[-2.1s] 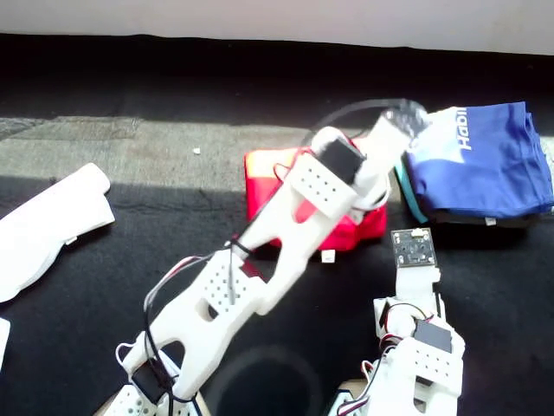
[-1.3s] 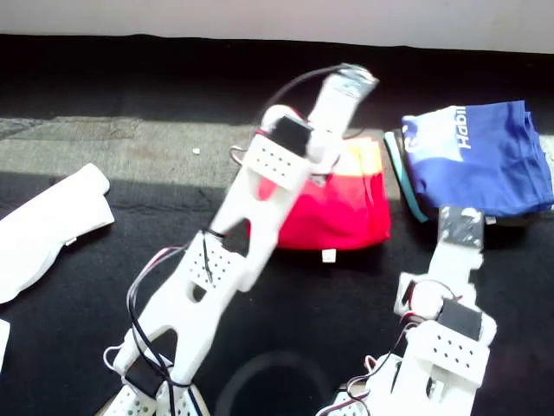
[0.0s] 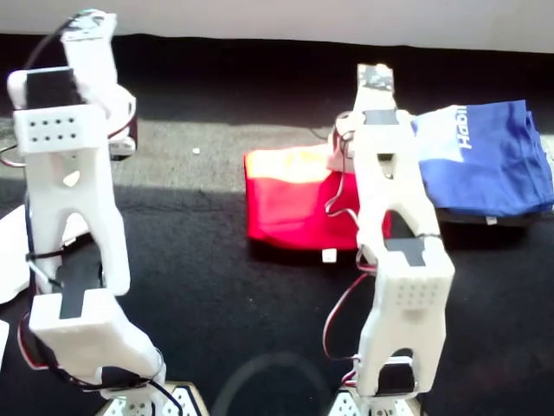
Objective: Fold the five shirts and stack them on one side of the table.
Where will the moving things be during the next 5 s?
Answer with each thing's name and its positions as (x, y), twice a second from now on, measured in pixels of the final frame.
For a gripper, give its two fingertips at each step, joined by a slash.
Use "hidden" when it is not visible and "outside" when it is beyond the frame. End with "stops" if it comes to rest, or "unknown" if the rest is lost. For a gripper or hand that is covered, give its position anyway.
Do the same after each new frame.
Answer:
red shirt: (316, 196) (314, 191) (312, 186) (374, 159) (433, 143) (462, 153) (477, 156) (481, 158) stops
left gripper: (109, 150)/(120, 148) (105, 148)/(116, 146) (101, 146)/(112, 144) (91, 147)/(101, 145) (83, 147)/(94, 146) (83, 147)/(94, 146) (83, 147)/(94, 146) (83, 147)/(94, 146) (83, 147)/(94, 146) (76, 149)/(87, 147) (49, 159)/(59, 155)
right gripper: (355, 165)/(381, 165) (355, 153)/(373, 153) (355, 142)/(365, 141) (402, 105)/(411, 105) (459, 87)/(467, 89) (511, 107)/(519, 110) (524, 128)/(533, 131) (527, 135)/(545, 144) (533, 150)/(552, 161) (540, 172)/(552, 184) (537, 171)/(552, 183)

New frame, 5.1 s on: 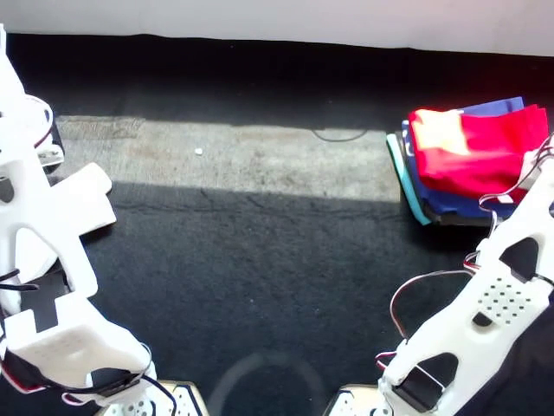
white printed shirt: (48, 231) (48, 231) (48, 231) (48, 231) (50, 229) (162, 241) (193, 251) (192, 255) (190, 255) (187, 256) (205, 238)
left gripper: (42, 161)/(53, 157) (10, 172)/(21, 166) outside outside (55, 236)/(64, 239) (181, 234)/(202, 248) (167, 242)/(201, 255) (127, 251)/(166, 259) (98, 259)/(137, 262) (70, 266)/(107, 265) (64, 267)/(101, 265)
right gripper: (536, 170)/(552, 181) (537, 126)/(546, 136) (491, 112)/(520, 114) (458, 141)/(500, 134) (434, 180)/(475, 170) (419, 203)/(458, 194) (403, 217)/(438, 208) (354, 221)/(383, 211) (283, 219)/(306, 210) (213, 218)/(228, 208) (240, 187)/(251, 180)

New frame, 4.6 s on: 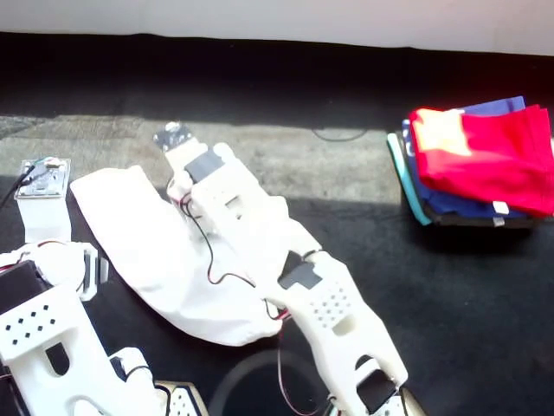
white printed shirt: (187, 256) (209, 234) (232, 211) (239, 204) (246, 196) (250, 193) (260, 202) (266, 208) (265, 209) (264, 210) (265, 204)
left gripper: (64, 268)/(101, 266) (64, 267)/(101, 265) (64, 266)/(101, 264) (76, 251)/(112, 251) (87, 236)/(123, 238) (97, 220)/(132, 223) (143, 185)/(175, 188) (184, 164)/(210, 167) (207, 161)/(225, 163) (229, 158)/(239, 159) (201, 135)/(208, 136)
right gripper: (199, 218)/(213, 208) (250, 179)/(261, 173) (300, 141)/(309, 139) (301, 169)/(312, 165) (302, 198)/(315, 192) (315, 206)/(326, 201) (346, 251)/(354, 246) (360, 284)/(369, 279) (360, 286)/(368, 281) (359, 288)/(368, 283) (381, 252)/(390, 248)

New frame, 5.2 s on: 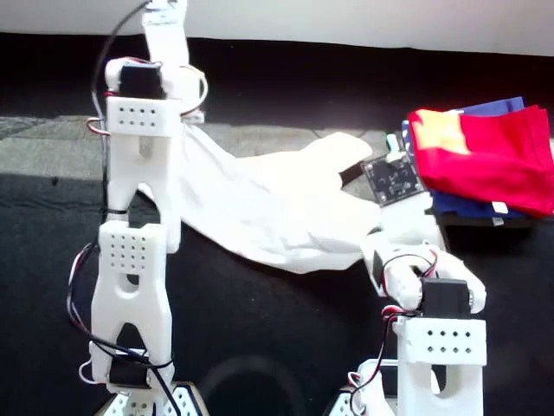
white printed shirt: (266, 200) (287, 143) (292, 154) (300, 174) (309, 199) (318, 225) (289, 211) (250, 188) (240, 194) (245, 213) (247, 224)
left gripper: (179, 121)/(186, 121) (111, 89)/(119, 88) (54, 86)/(62, 86) (25, 108)/(31, 109) (13, 146)/(17, 147) (2, 185)/(3, 185) (28, 158)/(31, 157) (62, 114)/(70, 112) (94, 107)/(101, 105) (119, 143)/(126, 141) (119, 166)/(126, 164)
right gripper: (395, 229)/(403, 225) (448, 98)/(459, 95) (488, 49)/(508, 56) (515, 58)/(533, 67) (532, 105)/(543, 113) (550, 153)/(552, 158) (474, 97)/(478, 100) (373, 16)/(383, 17) (351, 64)/(359, 62) (343, 115)/(351, 113) (345, 134)/(352, 132)

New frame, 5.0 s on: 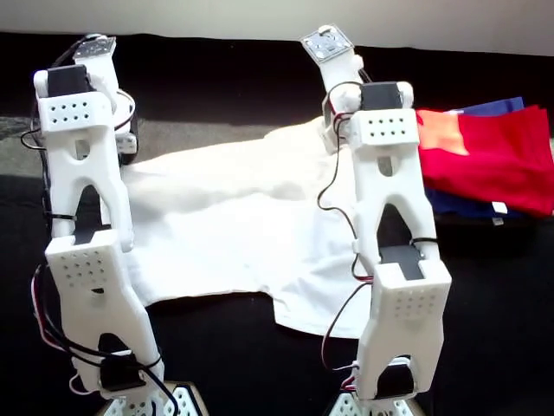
white printed shirt: (247, 224) (250, 233) (251, 239) (251, 241) (251, 242) (251, 243) (249, 242) (244, 214) (240, 195) stops
left gripper: (119, 166)/(126, 164) (121, 215)/(129, 214) (123, 257)/(130, 257) (128, 279)/(136, 279) (130, 282)/(158, 283) (119, 238)/(144, 238) (127, 224)/(140, 224) (136, 200)/(144, 199) (127, 177)/(134, 176) (123, 211)/(131, 210) (116, 234)/(124, 234)
right gripper: (345, 134)/(352, 132) (352, 170)/(360, 168) (363, 226)/(371, 223) (364, 268)/(372, 266) (363, 278)/(384, 270) (368, 238)/(393, 229) (346, 219)/(362, 213) (329, 191)/(337, 188) (332, 151)/(340, 149) (337, 132)/(345, 130) (341, 122)/(349, 119)

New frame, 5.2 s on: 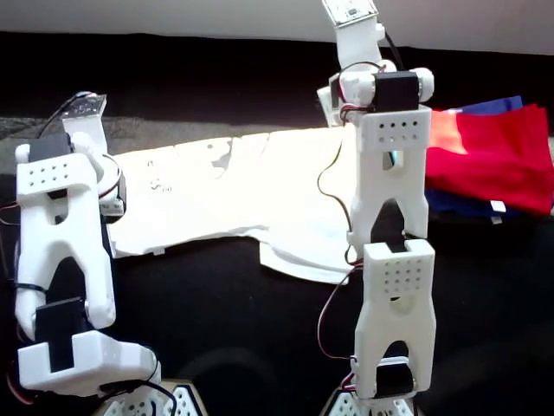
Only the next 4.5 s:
white printed shirt: (240, 195) (240, 195) (240, 195) (239, 194) (239, 193) (235, 188) (233, 179) (234, 167) stops
left gripper: (106, 222)/(113, 221) (100, 243)/(107, 241) (100, 243)/(107, 241) (102, 244)/(110, 242) stops
right gripper: (344, 117)/(351, 114) (338, 124)/(347, 121) (316, 261)/(339, 246) (314, 265)/(330, 254) (311, 269)/(321, 263) (310, 216)/(318, 211) (313, 159)/(322, 155) (319, 108)/(328, 107) (293, 133)/(318, 127) (234, 162)/(255, 152)

